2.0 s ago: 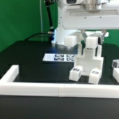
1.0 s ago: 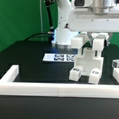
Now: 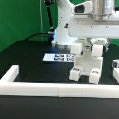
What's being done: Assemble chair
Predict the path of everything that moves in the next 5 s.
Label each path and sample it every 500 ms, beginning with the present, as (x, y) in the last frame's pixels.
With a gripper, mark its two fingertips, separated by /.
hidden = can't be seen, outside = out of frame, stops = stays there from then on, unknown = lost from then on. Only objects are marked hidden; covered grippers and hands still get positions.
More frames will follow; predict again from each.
white chair backrest: (90, 45) (88, 50) (87, 52) stops
white chair seat with legs: (87, 65) (85, 66) (84, 66) stops
gripper: (94, 50)/(103, 51) (92, 56)/(100, 56) (91, 58)/(100, 58) (91, 58)/(100, 59) (86, 58)/(105, 59) (84, 55)/(104, 57) (89, 41)/(110, 41) (94, 35)/(113, 35) (95, 35)/(113, 36) (100, 36)/(117, 37) (102, 39)/(118, 40)

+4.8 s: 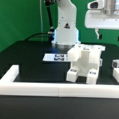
white chair backrest: (86, 52) (86, 52) (86, 52) (86, 52) (85, 53) (83, 54) (82, 56) stops
white chair seat with legs: (84, 66) (84, 66) (84, 66) (84, 67) (83, 68) (80, 70) (79, 71) stops
gripper: (102, 39)/(118, 40) (102, 41)/(118, 42) (100, 45)/(116, 47) (96, 49)/(111, 51) (95, 49)/(110, 51) (94, 50)/(110, 51) (93, 50)/(110, 52) (99, 47)/(116, 49) (107, 49)/outside (107, 49)/outside (108, 50)/outside

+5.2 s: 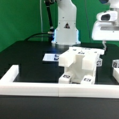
white chair seat with legs: (79, 72) (79, 72) (78, 71) (77, 71) (75, 71) stops
white tagged cube nut: (117, 64) (117, 64) (117, 64) (117, 64) (117, 64) (117, 64) (117, 64) (117, 62) (115, 53) (111, 45) (105, 40)
gripper: (108, 51)/outside (111, 53)/outside (113, 56)/outside (111, 62)/outside (112, 64)/outside (111, 64)/outside (112, 64)/outside (114, 64)/outside (113, 52)/outside (107, 44)/(113, 43) (102, 40)/(109, 39)

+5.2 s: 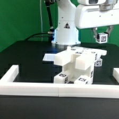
white tagged cube nut: (102, 38) (101, 40) (96, 40) (92, 39) (90, 39) (89, 41) (89, 44) (89, 46) (89, 47) stops
gripper: (98, 38)/(105, 37) (97, 40)/(104, 39) (89, 39)/(97, 38) (88, 39)/(95, 38) (85, 39)/(93, 38) (85, 41)/(93, 40) (84, 44)/(92, 43) (84, 46)/(92, 44) (84, 47)/(92, 46) stops

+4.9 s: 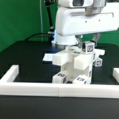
white chair seat with legs: (73, 71) (73, 71) (73, 71) (73, 71) (74, 71) (75, 71) (76, 71) stops
white tagged cube nut: (88, 48) (88, 48) (88, 48) (88, 48) (88, 48) (88, 48) (90, 48) stops
gripper: (83, 47)/(91, 46) (83, 47)/(92, 46) (83, 47)/(92, 47) (83, 46)/(93, 48) (85, 46)/(93, 48) (86, 46)/(93, 48) (88, 46)/(93, 49) (84, 45)/(99, 50) (81, 46)/(102, 49) (81, 47)/(102, 48) (84, 47)/(96, 47)

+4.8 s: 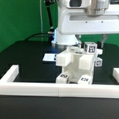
white tagged cube nut: (91, 48) (91, 48) (90, 48) (88, 48) (88, 48) (89, 48) stops
gripper: (82, 48)/(99, 47) (86, 47)/(95, 47) (84, 47)/(93, 48) (85, 47)/(93, 48) (87, 46)/(93, 49) (84, 45)/(97, 50) (82, 46)/(100, 49) (80, 46)/(102, 48) (80, 48)/(100, 47) (81, 48)/(96, 47) (84, 48)/(93, 47)

